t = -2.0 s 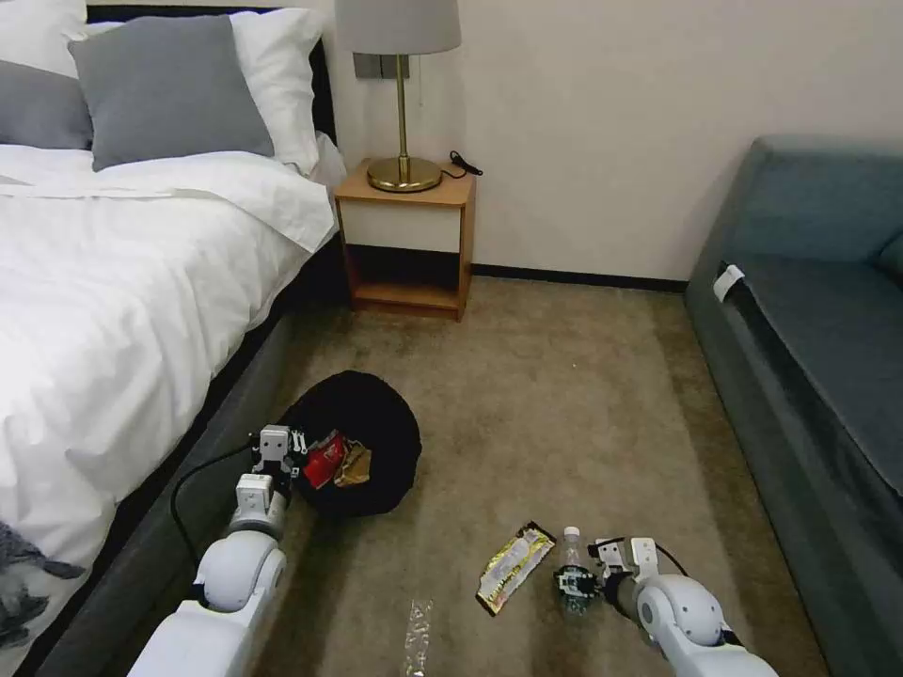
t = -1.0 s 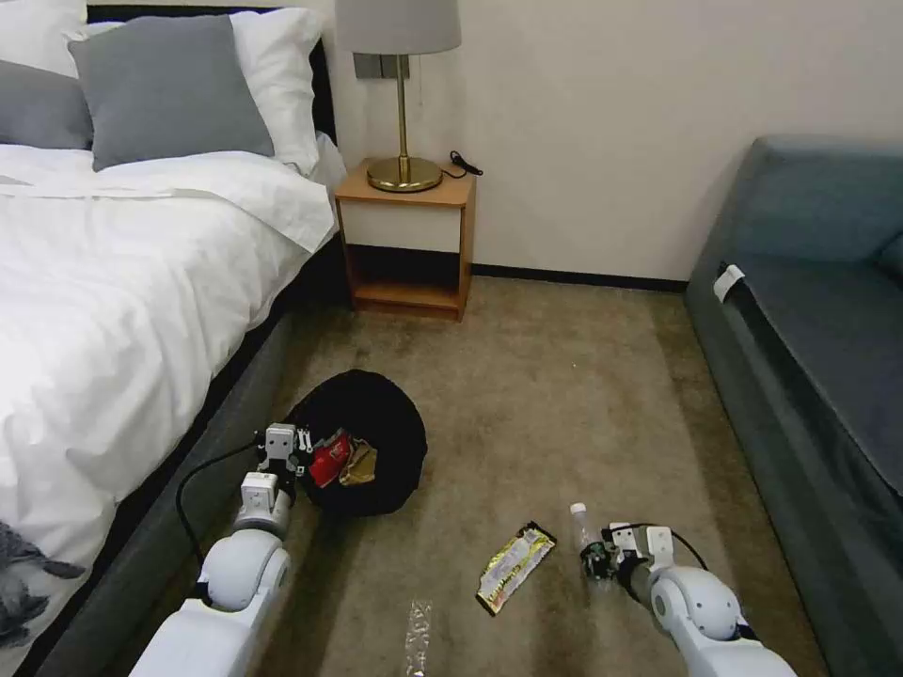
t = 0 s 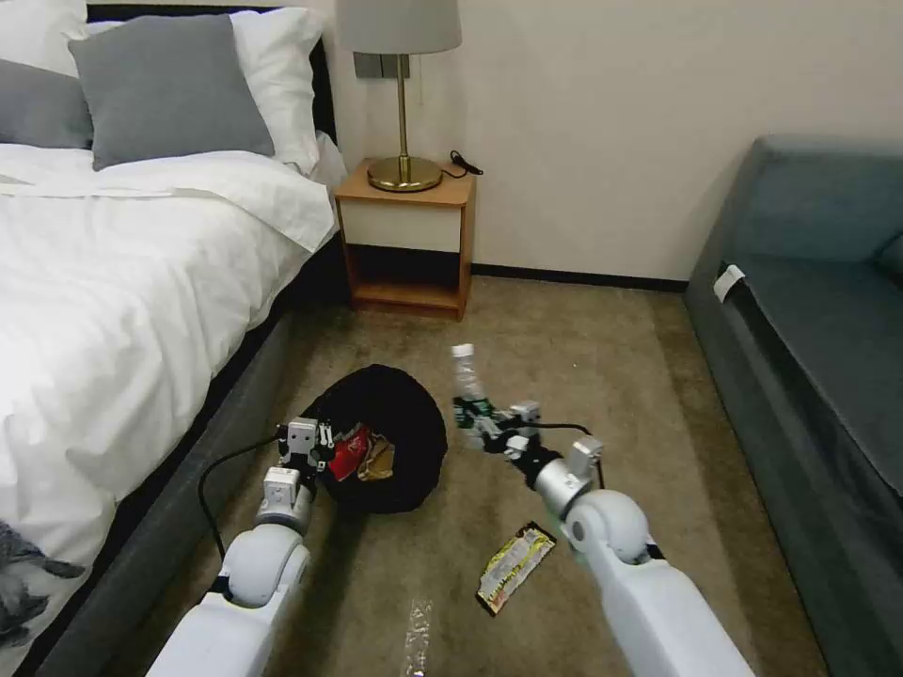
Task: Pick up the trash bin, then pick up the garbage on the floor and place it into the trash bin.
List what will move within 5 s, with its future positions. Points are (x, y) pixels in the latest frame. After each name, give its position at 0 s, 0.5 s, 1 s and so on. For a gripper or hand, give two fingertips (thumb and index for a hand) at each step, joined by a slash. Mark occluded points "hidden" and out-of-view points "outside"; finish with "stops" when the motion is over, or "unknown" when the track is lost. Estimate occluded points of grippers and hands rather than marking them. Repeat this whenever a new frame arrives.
trash bin with black liner: (374, 440) (390, 443) (395, 444) (386, 443) (360, 443) (358, 444) (357, 446) (357, 446) (363, 444) (369, 444) (372, 444)
clear plastic bottle: (471, 398) (438, 429) (420, 450) (408, 461) (378, 461) (377, 463) (377, 464) (377, 465) (382, 463) stops
yellow and white snack wrapper: (515, 567) (515, 567) (515, 567) (515, 567) (515, 567) (515, 567) (515, 567) (515, 567) (514, 566) (517, 560) (525, 551)
red snack packet: (348, 453) (364, 456) (368, 456) (359, 456) (333, 457) (332, 459) (332, 460) (332, 460) (337, 457) (343, 458) (345, 457)
golden brown wrapper: (377, 458) (391, 462) (394, 463) (384, 462) (358, 463) (357, 464) (356, 465) (356, 467) (361, 463) (366, 464) (369, 463)
left robot hand: (334, 441)/(326, 446) (352, 445)/(342, 450) (356, 446)/(347, 450) (346, 445)/(337, 449) (319, 446)/(310, 450) (317, 447)/(309, 451) (316, 449)/(308, 453) (316, 449)/(308, 453) (323, 444)/(315, 449) (329, 445)/(321, 450) (331, 445)/(323, 449)
right robot hand: (481, 402)/(456, 402) (450, 434)/(427, 437) (440, 449)/(412, 456) (463, 456)/(426, 467) (535, 477)/(493, 494) (534, 502)/(503, 519) (533, 526)/(514, 544) (533, 528)/(514, 554) (533, 528)/(515, 557) (532, 522)/(523, 542) (535, 518)/(531, 531)
robot's left gripper: (321, 407)/(323, 408) (344, 415)/(347, 416) (345, 408)/(348, 409) (336, 410)/(338, 410) (304, 411)/(306, 411) (303, 417)/(306, 418) (306, 414)/(308, 414) (306, 414)/(309, 414) (313, 411)/(315, 412) (318, 413)/(320, 413) (320, 412)/(323, 412)
robot's right gripper: (478, 402)/(470, 404) (419, 434)/(412, 437) (435, 443)/(411, 452) (456, 432)/(415, 448) (548, 488)/(506, 508) (548, 515)/(512, 542) (549, 519)/(514, 545) (549, 528)/(515, 554) (549, 534)/(519, 559) (542, 540)/(530, 551) (544, 537)/(544, 537)

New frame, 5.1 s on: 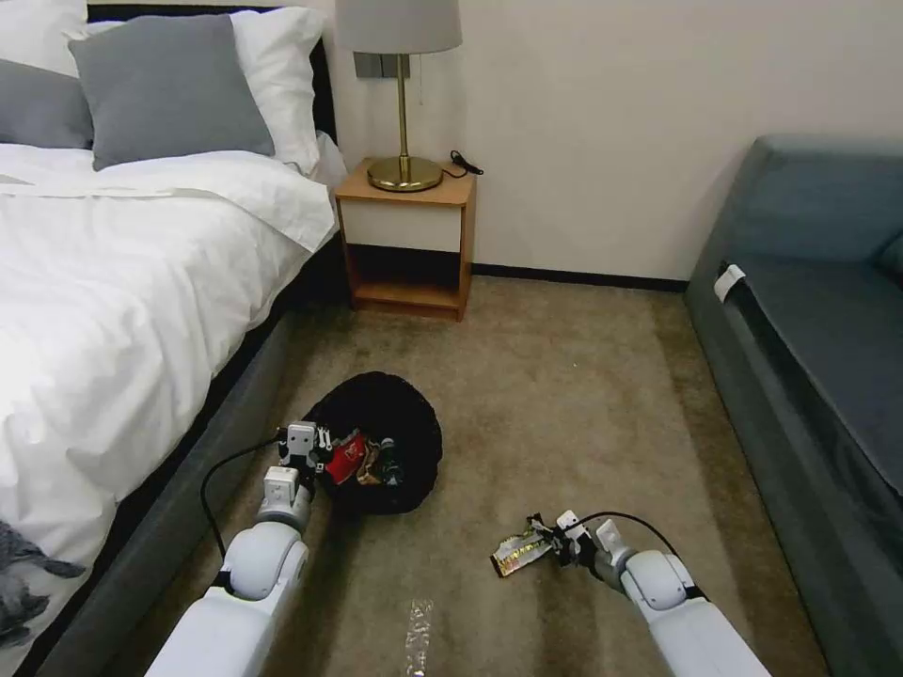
trash bin with black liner: (372, 444) (374, 448) (376, 450) (382, 451) (387, 454) (394, 458) (397, 457) (400, 459) (404, 459) (408, 456) (410, 441)
clear plastic bottle: (389, 463) (392, 466) (396, 468) (401, 469) (407, 472) (414, 475) (416, 476) (420, 478) (424, 479) (428, 475) (431, 462)
yellow and white snack wrapper: (526, 549) (526, 488) (483, 438) (430, 448) (416, 473) (418, 473) (421, 470) (425, 470) (430, 468) (436, 462) (439, 445)
red snack packet: (346, 457) (348, 459) (351, 461) (356, 462) (361, 465) (369, 469) (370, 469) (373, 471) (377, 472) (383, 468) (391, 462)
golden brown wrapper: (370, 463) (371, 466) (374, 468) (380, 469) (385, 472) (393, 476) (394, 476) (398, 478) (402, 479) (406, 475) (413, 468)
left robot hand: (332, 444)/(323, 449) (333, 448)/(324, 452) (336, 450)/(328, 454) (342, 451)/(333, 455) (346, 454)/(338, 458) (354, 457)/(346, 461) (356, 456)/(348, 460) (359, 457)/(351, 462) (363, 458)/(354, 462) (365, 455)/(356, 460) (362, 446)/(352, 451)
right robot hand: (536, 518)/(532, 529) (539, 455)/(534, 465) (509, 406)/(504, 419) (458, 413)/(453, 426) (434, 440)/(432, 454) (435, 444)/(427, 461) (442, 453)/(420, 469) (449, 446)/(419, 463) (464, 424)/(431, 450) (501, 394)/(472, 430) (571, 423)/(536, 427)
robot's left gripper: (321, 412)/(323, 413) (322, 415)/(324, 416) (326, 417)/(328, 417) (330, 418)/(332, 418) (336, 420)/(339, 420) (343, 424)/(346, 425) (345, 423)/(348, 423) stops
robot's right gripper: (545, 533)/(545, 533) (543, 466)/(542, 466) (509, 419)/(509, 419) (449, 429)/(448, 429) (436, 454)/(436, 455) (443, 456)/(429, 464) (458, 452)/(421, 473) (456, 440)/(413, 468) (459, 420)/(416, 446) (513, 386)/(469, 393) (602, 422)/(565, 406)

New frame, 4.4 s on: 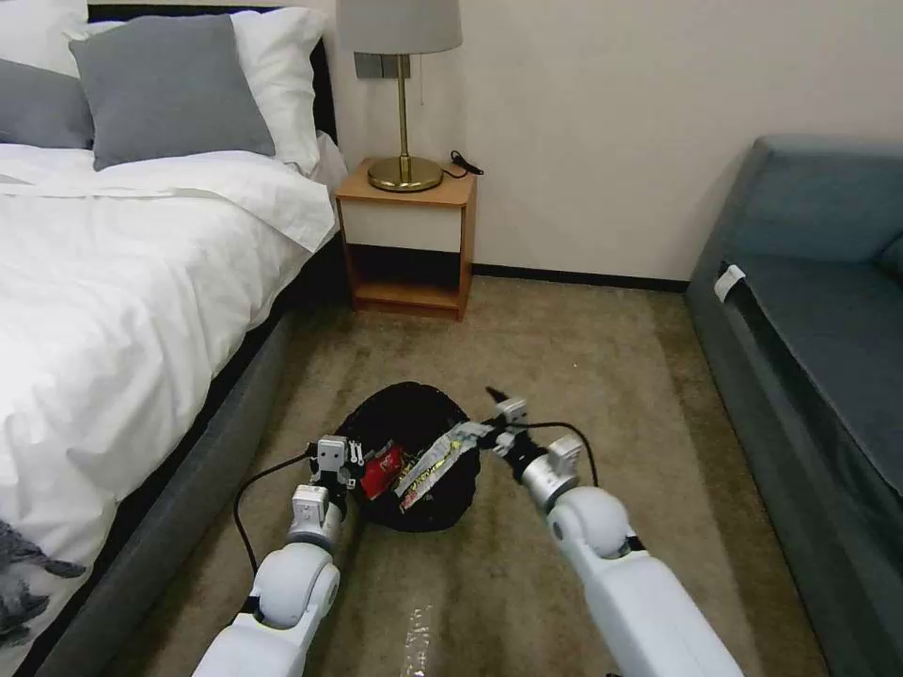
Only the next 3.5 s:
trash bin with black liner: (408, 458) (410, 444) (412, 430) (391, 430) (380, 431) (369, 447) stops
clear plastic bottle: (427, 478) (430, 465) (433, 451) (407, 448) (389, 440) (372, 450) stops
yellow and white snack wrapper: (436, 465) (438, 449) (440, 432) (404, 425) hidden hidden hidden hidden
red snack packet: (381, 470) (389, 463) (398, 457) (392, 462) hidden hidden hidden hidden
golden brown wrapper: (405, 477) (412, 470) (419, 463) hidden hidden hidden hidden hidden
left robot hand: (365, 457)/(357, 461) (363, 448)/(353, 453) (360, 439)/(348, 444) (341, 448)/(327, 452) (325, 444)/(312, 452) (318, 451)/(304, 458) (314, 449)/(318, 447) (310, 444)/(336, 432)
right robot hand: (487, 388)/(459, 430) (557, 417)/(523, 427) (628, 446)/(588, 425) (637, 460)/(597, 439) (648, 468)/(607, 447) (652, 476)/(611, 455) stops
robot's left gripper: (353, 425)/(355, 425) (353, 423)/(356, 423) (347, 418)/(349, 417) (326, 436)/(328, 434) (319, 429)/(321, 428) (303, 458)/(309, 451) (287, 450)/(318, 426) (274, 426)/(335, 419)
robot's right gripper: (490, 391)/(446, 407) (592, 414)/(554, 399) (625, 447)/(588, 427) (636, 463)/(599, 443) (648, 471)/(610, 451) (650, 479)/(610, 459) stops

